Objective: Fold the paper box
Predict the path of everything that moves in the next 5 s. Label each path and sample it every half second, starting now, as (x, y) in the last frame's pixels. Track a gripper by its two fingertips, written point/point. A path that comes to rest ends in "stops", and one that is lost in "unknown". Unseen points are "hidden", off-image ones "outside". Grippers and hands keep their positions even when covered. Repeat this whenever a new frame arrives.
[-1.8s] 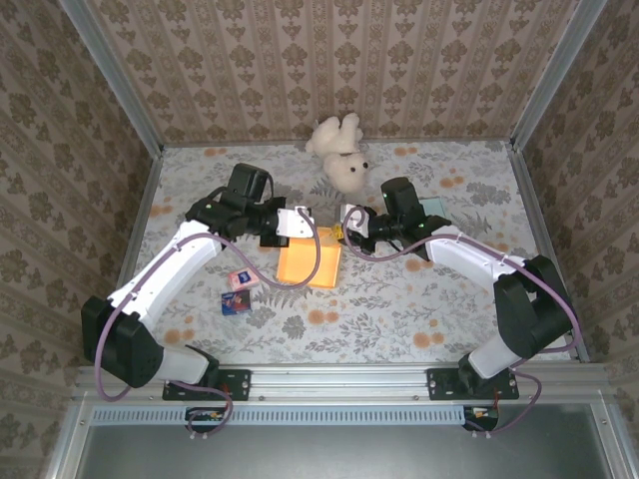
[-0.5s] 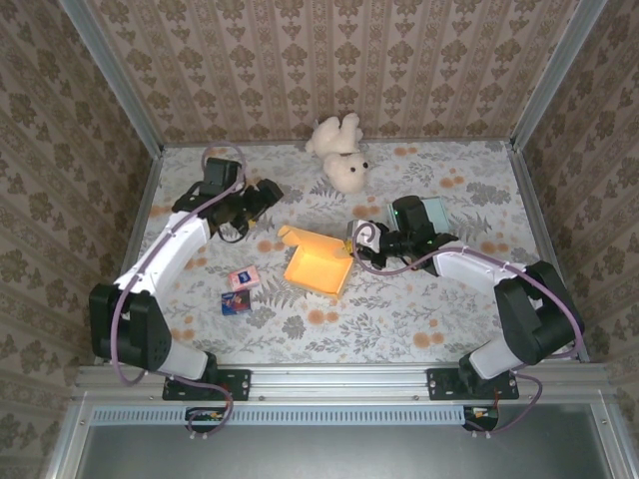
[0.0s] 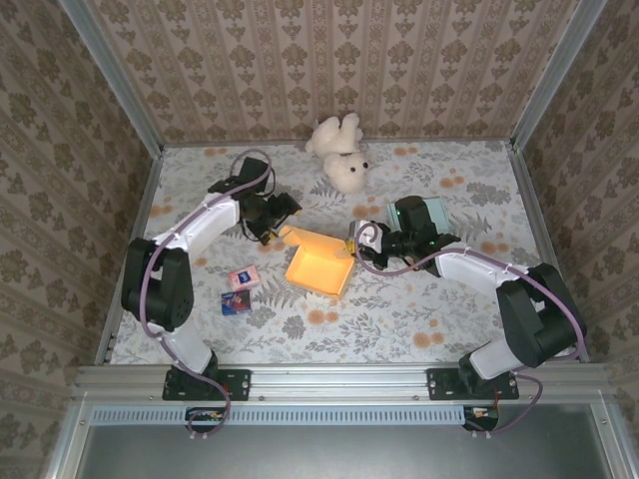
robot's left gripper: (276, 235)/(296, 215) (293, 242)/(312, 224) (275, 252)/(298, 230) (284, 257)/(308, 233) (277, 257)/(301, 231) (259, 238)/(282, 210) (280, 239)/(302, 213) (293, 241)/(311, 219) (310, 254)/(328, 237) (282, 248)/(307, 229) (247, 225)/(273, 199)

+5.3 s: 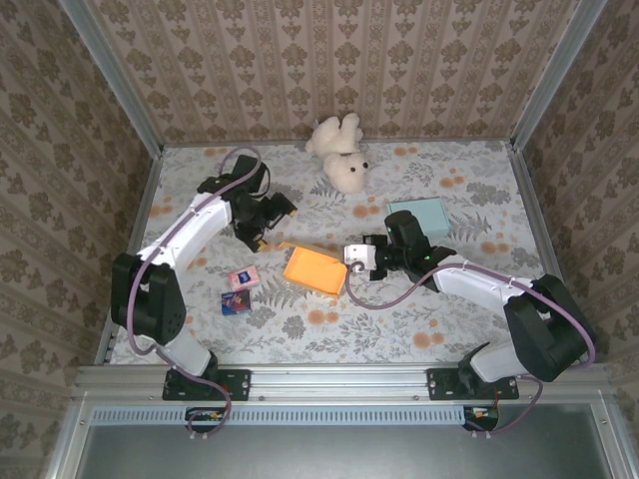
orange paper box: (316, 269) (315, 263) (315, 266) (315, 266) (315, 269) (316, 272) (317, 275) (319, 276) (319, 277) (322, 279) (322, 283)
robot's left gripper: (266, 242)/(290, 217) (289, 248)/(309, 228) (266, 239)/(290, 218) (273, 243)/(295, 223) (287, 241)/(307, 224) (290, 247)/(312, 228) (289, 254)/(310, 235) (291, 259)/(311, 239) (293, 263)/(313, 244) (292, 268)/(311, 250) (291, 274)/(311, 256)
robot's right gripper: (346, 258)/(346, 258) (344, 254)/(344, 254) (346, 256)/(346, 256) (346, 256)/(346, 256) (346, 257)/(346, 256) (348, 258)/(348, 257) (348, 258)/(348, 258) (348, 258)/(348, 257) (349, 258)/(349, 258) (350, 259)/(350, 259) (353, 271)/(352, 255)

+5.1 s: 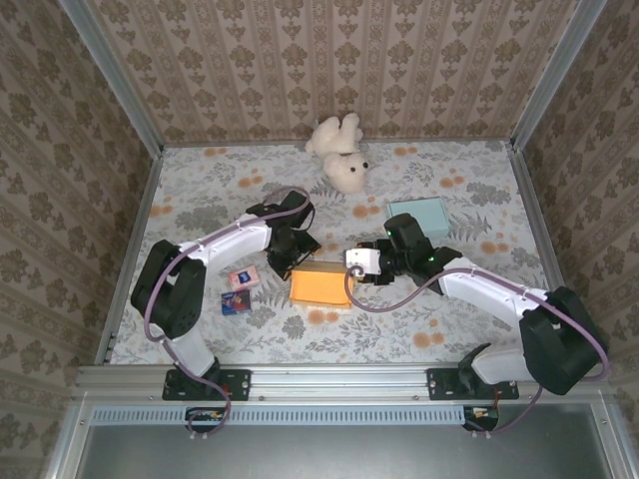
orange paper box: (321, 284) (321, 286) (321, 287) (321, 289) (320, 291) (319, 294) (318, 289) (324, 273) (323, 270) (325, 271) (324, 276)
robot's left gripper: (292, 273)/(311, 255) (290, 275)/(309, 257) (287, 277)/(306, 260) (285, 279)/(303, 262) (276, 282)/(295, 264) (278, 292)/(303, 279) (279, 291)/(303, 279) (288, 269)/(310, 256) (272, 271)/(304, 257) (290, 266)/(321, 253) (294, 279)/(327, 271)
robot's right gripper: (356, 271)/(355, 254) (361, 238)/(369, 223) (344, 244)/(357, 234) (338, 261)/(350, 252) (338, 278)/(350, 268) (340, 287)/(353, 280) (339, 287)/(353, 281) (345, 278)/(360, 275) stops

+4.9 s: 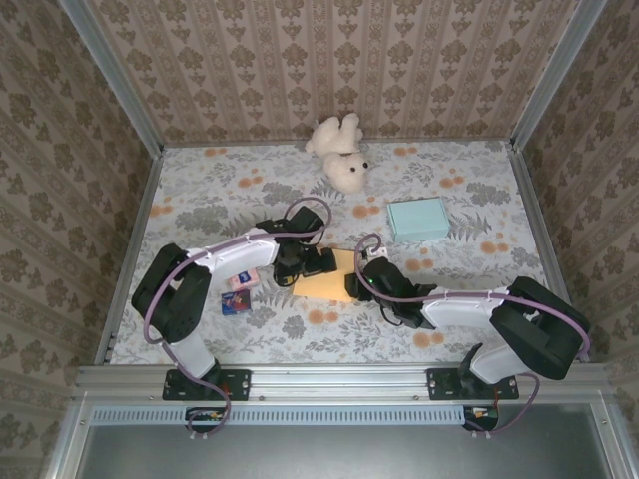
orange paper box: (324, 275) (322, 277) (321, 278) (317, 284) (312, 289) (314, 288) (316, 287) (317, 286) (319, 285) stops
robot's left gripper: (294, 278)/(327, 270) (291, 286)/(324, 274) (284, 292)/(313, 270) (269, 303)/(295, 275) (267, 297)/(295, 274) (276, 285)/(305, 264) (273, 278)/(305, 260) (275, 286)/(308, 271) (278, 293)/(311, 279) (282, 294)/(314, 279) (287, 293)/(316, 277)
robot's right gripper: (350, 277)/(365, 274) (349, 277)/(364, 275) (346, 276)/(361, 274) (344, 281)/(358, 280) (332, 292)/(347, 291) (338, 286)/(353, 285) (343, 282)/(358, 282) (344, 282)/(359, 282) (344, 282)/(359, 282) (344, 279)/(358, 279) (342, 271)/(357, 272)

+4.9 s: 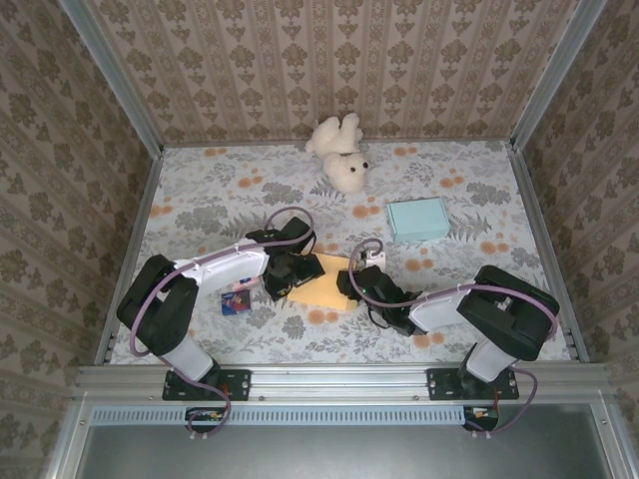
robot's left gripper: (287, 293)/(316, 277) (292, 298)/(322, 282) (296, 302)/(325, 284) (296, 302)/(324, 283) (298, 298)/(325, 279) stops
robot's right gripper: (343, 272)/(357, 273) (340, 269)/(354, 270) (338, 273)/(352, 274) (340, 278)/(355, 278) (345, 276)/(362, 273) (347, 288)/(363, 284) (344, 292)/(359, 290) (345, 291)/(358, 288) stops

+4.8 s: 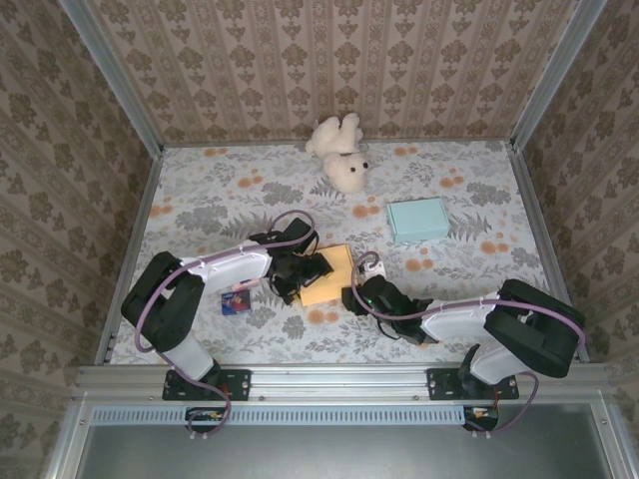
robot's left gripper: (299, 296)/(325, 277) (299, 295)/(325, 275) (299, 294)/(324, 274) (299, 294)/(324, 274) (299, 291)/(324, 272) (298, 293)/(325, 273) (289, 258)/(320, 244) (293, 227)/(320, 223) (302, 237)/(327, 232) (311, 246)/(334, 241) (323, 254)/(345, 251)
robot's right gripper: (346, 289)/(359, 287) (346, 288)/(360, 285) (346, 288)/(361, 284) (357, 290)/(368, 287) (346, 281)/(355, 278) (351, 274)/(361, 271) (376, 275)/(376, 275) (379, 283)/(379, 283) (365, 287)/(366, 287) (361, 281)/(361, 281) (356, 276)/(356, 277)

